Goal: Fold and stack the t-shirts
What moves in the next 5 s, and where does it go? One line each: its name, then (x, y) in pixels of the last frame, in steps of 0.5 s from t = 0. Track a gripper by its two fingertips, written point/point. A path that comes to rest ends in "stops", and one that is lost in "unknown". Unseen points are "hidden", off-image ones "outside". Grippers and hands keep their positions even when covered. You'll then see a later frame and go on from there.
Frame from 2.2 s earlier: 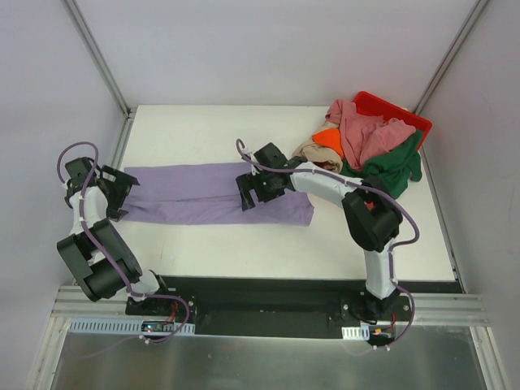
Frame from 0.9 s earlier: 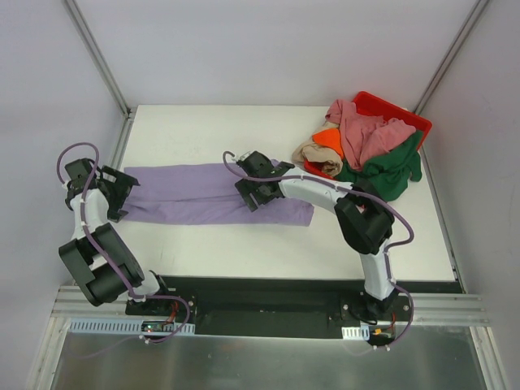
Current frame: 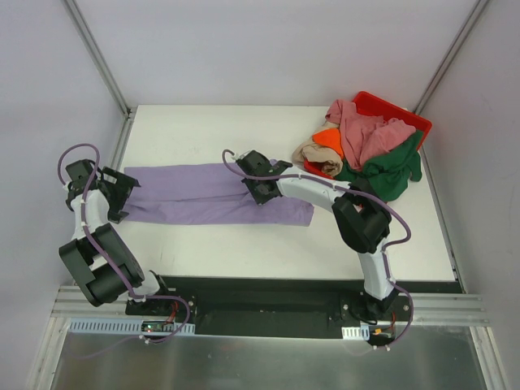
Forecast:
purple t-shirt: (218, 195) (218, 195) (218, 195) (218, 195) (218, 197) (218, 201) (222, 211) (222, 211) (225, 209) (239, 198) (261, 180)
robot's left gripper: (127, 212)/(138, 186) (127, 212)/(138, 186) (127, 214)/(138, 188) (128, 214)/(139, 188) (153, 185)/(167, 163) (164, 201)/(177, 180) (195, 246)/(206, 223) (181, 216)/(199, 197) (188, 248)/(207, 229) (213, 238)/(232, 221) (228, 226)/(248, 212)
robot's right gripper: (262, 199)/(262, 199) (254, 185)/(254, 185) (248, 178)/(248, 178) (233, 182)/(249, 164) (256, 200)/(281, 192) (255, 184)/(277, 182) (244, 155)/(263, 155) (240, 175)/(263, 170) (226, 215)/(249, 210) (242, 177)/(264, 176) (270, 164)/(292, 160)

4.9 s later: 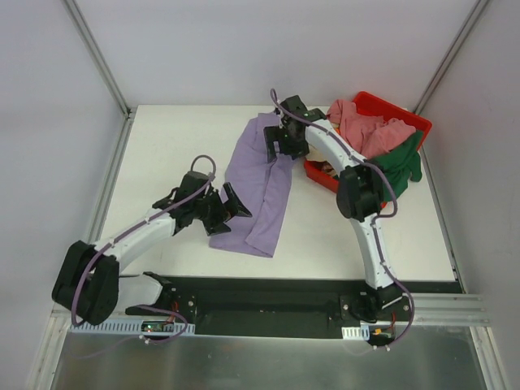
purple t-shirt: (261, 180) (261, 180) (261, 180) (261, 180) (258, 183) (252, 195) (246, 202) (244, 201) (245, 197) (246, 193) (247, 192)
robot's left gripper: (231, 228)/(251, 214) (202, 242)/(222, 229) (212, 244)/(223, 237) (220, 241)/(221, 240) (211, 246)/(212, 246) (193, 245)/(193, 244) (175, 241)/(175, 240) (190, 218)/(191, 217) (209, 196)/(210, 195) (221, 184)/(221, 183) (226, 185)/(227, 184)
robot's right gripper: (269, 161)/(292, 158) (262, 244)/(279, 225) (251, 256)/(262, 239) (259, 262)/(267, 247) (258, 263)/(258, 263) (230, 283)/(230, 283) (209, 281)/(209, 281) (229, 254)/(229, 254) (254, 223)/(254, 223) (265, 205)/(265, 205) (272, 201)/(272, 200)

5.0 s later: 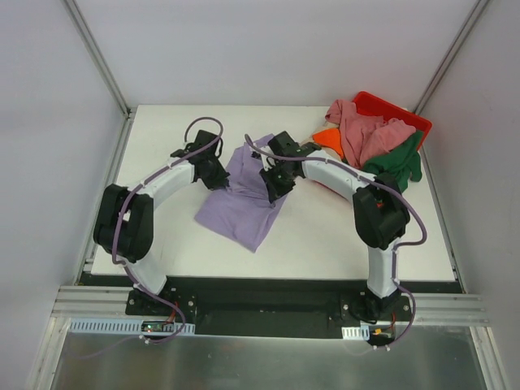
purple t-shirt: (247, 192) (247, 192) (247, 192) (247, 192) (246, 193) (237, 205) (224, 227) (227, 222) (230, 217) (236, 212) (238, 209)
robot's left gripper: (226, 185)/(227, 184) (212, 189)/(235, 175) (191, 224)/(210, 210) (201, 224)/(210, 217) (204, 219)/(204, 219) (185, 218)/(186, 217) (172, 212)/(173, 212) (193, 195)/(193, 195) (213, 176)/(214, 176) (230, 171)/(231, 171) (230, 178)/(251, 164)
robot's right gripper: (272, 201)/(272, 201) (268, 201)/(287, 189) (245, 245)/(257, 224) (240, 259)/(250, 238) (250, 256)/(257, 242) (236, 264)/(236, 264) (214, 268)/(214, 268) (238, 246)/(238, 246) (257, 226)/(257, 226) (268, 217)/(268, 217) (271, 217)/(288, 211)

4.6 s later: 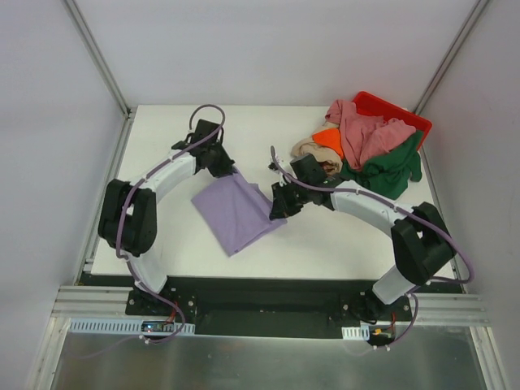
purple t-shirt: (237, 211) (239, 209) (239, 209) (243, 210) (250, 214) (250, 214) (250, 213) (229, 197) (186, 166) (161, 150) (159, 150)
robot's left gripper: (234, 171)/(235, 170) (229, 175)/(251, 161) (213, 186)/(236, 173) (213, 205)/(234, 192) (227, 228)/(248, 214) (212, 207)/(231, 199) (219, 207)/(225, 205) (210, 193)/(211, 193) (153, 157)/(154, 157) (135, 141)/(136, 141) (125, 147)/(144, 142)
robot's right gripper: (270, 218)/(271, 217) (271, 215)/(292, 206) (251, 225)/(269, 215) (256, 218)/(275, 210) (265, 200)/(285, 189) (298, 211)/(322, 201) (306, 216)/(331, 208) (309, 223)/(334, 215) (313, 221)/(338, 211) (316, 208)/(342, 198) (317, 201)/(345, 192)

